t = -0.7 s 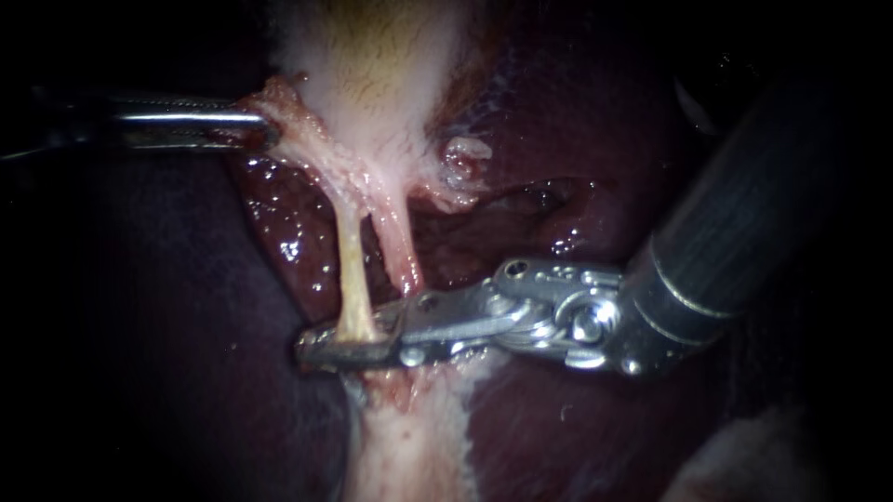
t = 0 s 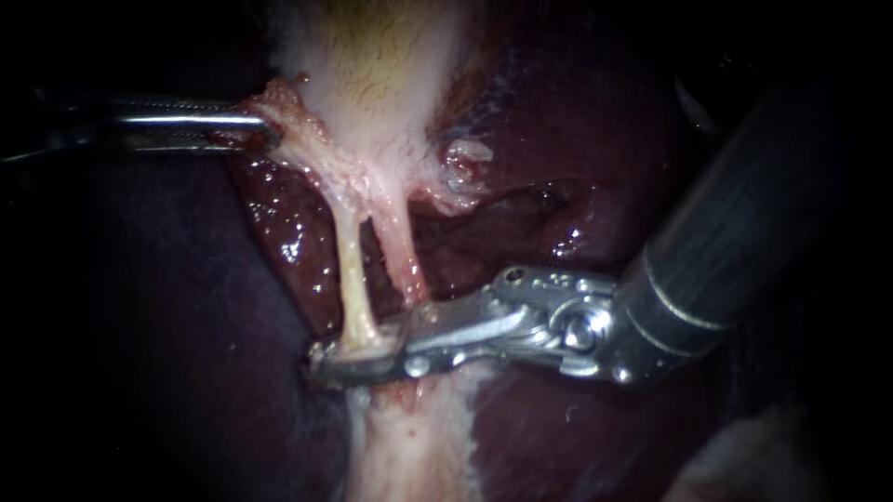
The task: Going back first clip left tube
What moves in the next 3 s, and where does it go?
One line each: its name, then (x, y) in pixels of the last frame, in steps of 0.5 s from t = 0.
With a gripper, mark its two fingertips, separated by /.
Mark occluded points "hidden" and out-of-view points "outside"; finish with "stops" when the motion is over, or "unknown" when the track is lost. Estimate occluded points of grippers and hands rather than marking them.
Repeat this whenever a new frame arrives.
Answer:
white surgical clip: (356, 354) (361, 341) (367, 328) (370, 320) (370, 319) (372, 321) (385, 330)
left gripper: (279, 121)/(276, 144) (280, 121)/(277, 144) (280, 121)/(277, 144) (280, 121)/(278, 144) (280, 121)/(278, 144) (285, 126)/(282, 148) (310, 148)/(306, 169)
right gripper: (311, 350)/(311, 374) (324, 326)/(322, 369) (337, 303)/(333, 365) (380, 281)/(378, 357) (465, 260)/(470, 343) (524, 237)/(528, 325) (530, 238)/(536, 326)

